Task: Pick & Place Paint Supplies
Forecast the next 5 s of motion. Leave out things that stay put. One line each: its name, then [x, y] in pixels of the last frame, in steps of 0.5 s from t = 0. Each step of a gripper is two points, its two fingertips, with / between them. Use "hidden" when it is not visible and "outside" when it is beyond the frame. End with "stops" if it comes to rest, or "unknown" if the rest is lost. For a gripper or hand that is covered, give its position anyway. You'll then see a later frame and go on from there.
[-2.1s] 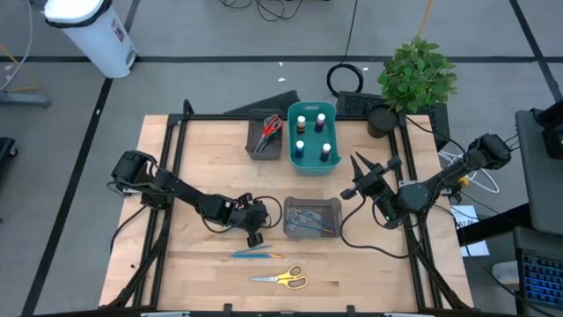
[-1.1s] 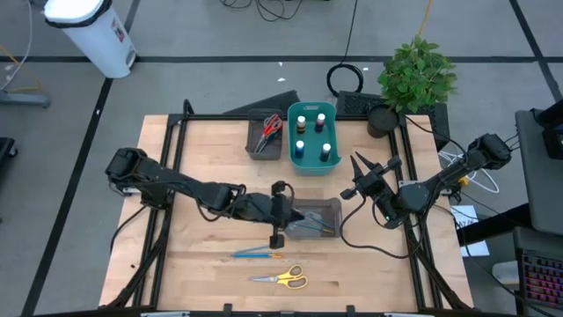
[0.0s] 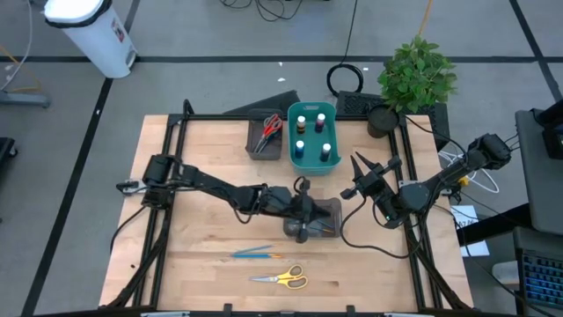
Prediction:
blue paintbrush: [320, 218] [319, 222] [315, 224] [312, 226] [311, 227] stops
robot's left gripper: [331, 214]/[331, 215] [331, 215]/[331, 215] [330, 210]/[330, 211] [330, 209]/[330, 209] [330, 209]/[330, 209] [329, 209]/[329, 210] [324, 202]/[323, 214] [279, 193]/[279, 207] [259, 180]/[263, 193] [264, 218]/[263, 231] [272, 238]/[270, 251]
robot's right gripper: [352, 156]/[356, 153] [352, 156]/[356, 153] [352, 156]/[356, 153] [352, 155]/[356, 153] [352, 155]/[356, 153] [353, 153]/[356, 151] [353, 153]/[356, 151] [346, 157]/[349, 154] [311, 200]/[311, 196] [310, 202]/[310, 198] [311, 207]/[311, 203]

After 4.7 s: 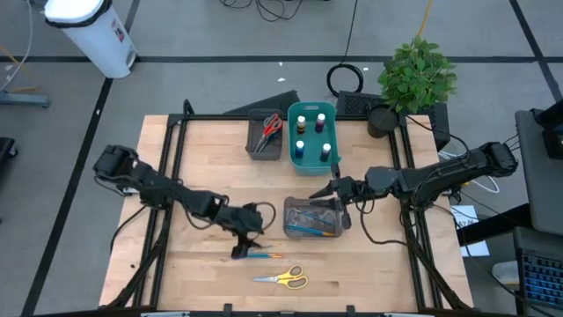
robot's left gripper: [265, 233]/[262, 246] [274, 233]/[273, 246] [274, 234]/[273, 247] [271, 247]/[268, 260] [275, 253]/[272, 267] [281, 257]/[278, 270] [277, 254]/[275, 264] [276, 258]/[275, 259] [276, 254]/[275, 262] stops
robot's right gripper: [310, 201]/[309, 197] [314, 209]/[313, 205] [318, 215]/[317, 210] stops

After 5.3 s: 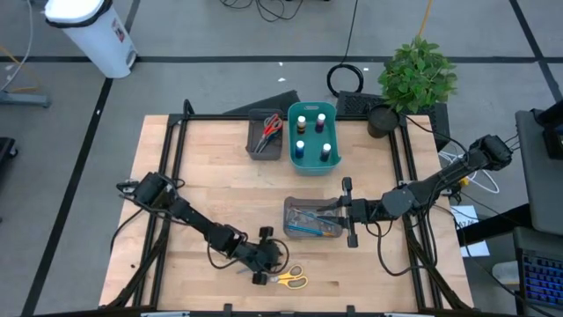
blue paintbrush: hidden hidden [267, 256] [276, 234] [295, 221] [307, 214] [308, 211] [307, 208] [308, 211] [311, 217] [313, 222]
blue paintbrush: hidden hidden [266, 254] [273, 232] [288, 220] [294, 218] [287, 221] [285, 222] [282, 222] [276, 221] [271, 221]
thin light blue paintbrush: hidden hidden [263, 253] [268, 226] [284, 218] [290, 218] [284, 223] [282, 224] [280, 224] [276, 224] [272, 224]
robot's left gripper: [282, 255]/[281, 264] [280, 257]/[280, 259] [283, 259]/[283, 260] [288, 252]/[288, 252] [309, 229]/[309, 229] [313, 220]/[313, 220] [313, 211]/[313, 212] [314, 205]/[314, 205] [314, 204]/[314, 206] [288, 209]/[287, 222] [279, 204]/[279, 217]
robot's right gripper: [318, 215]/[317, 211] [318, 215]/[317, 211] [318, 215]/[317, 211] [318, 215]/[317, 211] [318, 215]/[317, 211] [321, 192]/[323, 188] [300, 211]/[301, 196] [297, 211]/[297, 203] [299, 206]/[298, 205] [319, 214]/[319, 213] [327, 217]/[327, 216]

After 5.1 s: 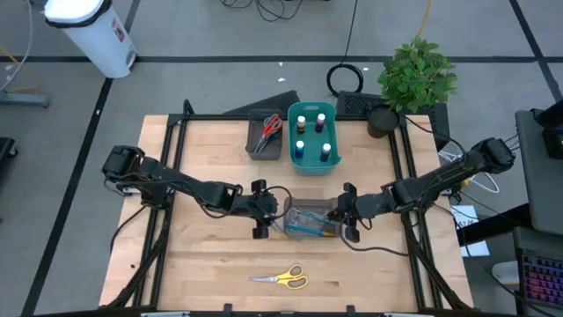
blue paintbrush: [270, 221] [270, 221] [270, 221] [270, 222] [265, 224] [264, 225] [268, 225] [268, 227] [265, 229] [257, 234] [249, 241]
thin light blue paintbrush: [271, 224] [271, 224] [271, 224] [270, 224] [264, 226] [263, 227] [266, 226] [267, 227] [264, 230] [261, 233] [258, 237]
robot's left gripper: [279, 204]/[279, 217] [279, 204]/[280, 217] [281, 204]/[281, 217] [280, 206]/[280, 218] [269, 220]/[266, 232] [274, 219]/[270, 230] [268, 221]/[266, 233] [262, 228]/[263, 238] [262, 229]/[260, 240] [261, 235]/[258, 246] [263, 235]/[259, 246]
robot's right gripper: [328, 217]/[328, 215] [324, 216]/[324, 214] [312, 221]/[311, 211] stops

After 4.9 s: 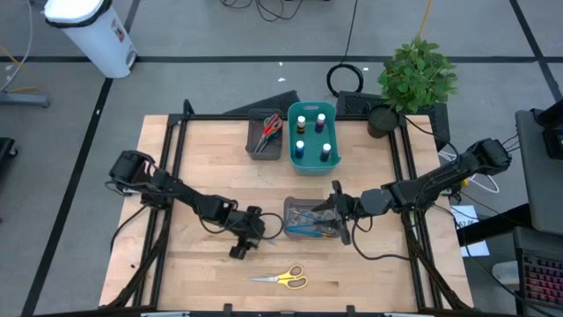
blue paintbrush: [251, 239] [241, 249] [232, 260] [227, 268] [229, 268] [238, 264] [255, 254] [276, 238] [290, 226] [293, 220] [296, 213]
thin light blue paintbrush: [259, 236] [257, 241] [256, 245] stops
robot's left gripper: [262, 237]/[258, 248] [266, 241]/[260, 253] [253, 269]/[244, 279] [244, 272]/[235, 282] [242, 270]/[238, 275] [243, 268]/[243, 269] [267, 252]/[267, 252] [281, 243]/[281, 243] [298, 224]/[298, 225] [300, 215]/[300, 215] [300, 210]/[300, 210]
robot's right gripper: [313, 222]/[312, 211] [313, 222]/[312, 211] [313, 222]/[312, 211] [313, 222]/[312, 211] [313, 222]/[312, 211] [313, 222]/[312, 211] [313, 222]/[312, 211] [313, 221]/[312, 210] [312, 220]/[311, 209] [295, 212]/[296, 197] [290, 218]/[289, 203]

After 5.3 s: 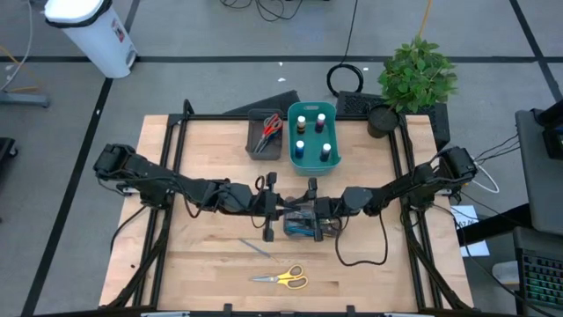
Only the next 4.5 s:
blue paintbrush: [297, 210] [298, 210] [299, 210] [300, 210] [304, 213] [311, 217] stops
robot's left gripper: [301, 208]/[301, 208] [300, 209]/[300, 209] [300, 206]/[300, 208] [272, 179]/[274, 194] [258, 192]/[262, 204] [260, 201]/[263, 212] [260, 201]/[263, 212] [260, 201]/[263, 212] [260, 203]/[263, 214] [270, 218]/[271, 230]
robot's right gripper: [286, 218]/[285, 205] [285, 213]/[285, 211] [287, 207]/[287, 206] [295, 206]/[295, 206] [301, 209]/[301, 209] [313, 215]/[313, 215] [323, 219]/[323, 219] [321, 222]/[321, 217] [314, 224]/[313, 216] [311, 223]/[310, 215]

